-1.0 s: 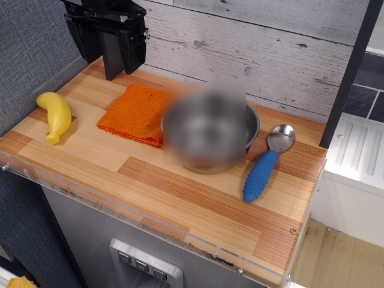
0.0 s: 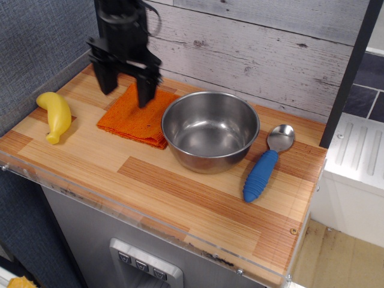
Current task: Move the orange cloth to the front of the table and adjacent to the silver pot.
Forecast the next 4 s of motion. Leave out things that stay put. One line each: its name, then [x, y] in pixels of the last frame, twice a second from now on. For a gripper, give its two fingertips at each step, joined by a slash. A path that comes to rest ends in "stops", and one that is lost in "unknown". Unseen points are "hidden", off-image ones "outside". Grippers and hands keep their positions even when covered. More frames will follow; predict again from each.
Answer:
orange cloth: [142, 115] [142, 115] [142, 115] [139, 120] [125, 143] [106, 160] [109, 166] stops
black robot gripper: [108, 92]/[144, 106] [120, 101]/[153, 113] [124, 107]/[157, 117] [121, 111]/[153, 124] [108, 132]/[139, 148] [82, 155]/[112, 173] [83, 151]/[116, 163] [91, 101]/[126, 113] [98, 68]/[136, 82]

